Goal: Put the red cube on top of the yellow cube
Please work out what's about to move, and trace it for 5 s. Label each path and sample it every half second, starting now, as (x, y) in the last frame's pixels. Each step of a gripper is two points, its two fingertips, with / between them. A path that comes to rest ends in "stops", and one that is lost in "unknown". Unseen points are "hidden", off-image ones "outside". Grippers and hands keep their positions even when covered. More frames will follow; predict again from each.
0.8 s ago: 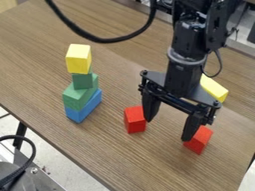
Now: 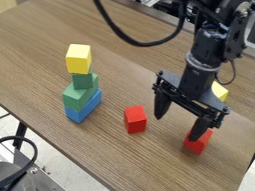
red cube: (198, 139) (198, 139) (198, 139) (196, 141) (193, 121) (182, 80) (151, 30) (116, 5) (91, 8) (82, 17) (80, 24)
black robot gripper: (158, 118)/(192, 140) (174, 123)/(209, 142) (190, 128)/(226, 145) (183, 139)/(210, 152) (179, 121)/(205, 133) (167, 82)/(196, 92) (135, 35)/(167, 38) (101, 11)/(133, 11) (76, 16)/(108, 14) (68, 27)/(99, 25) (66, 33)/(96, 31)

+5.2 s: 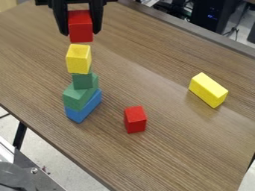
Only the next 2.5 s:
red cube: (80, 26) (81, 29) (82, 41) (81, 41) stops
black robot gripper: (66, 35)/(96, 34) (66, 38)/(96, 37) (68, 49)/(97, 48) (65, 43)/(99, 42) (62, 38)/(101, 36) (59, 33)/(102, 31)

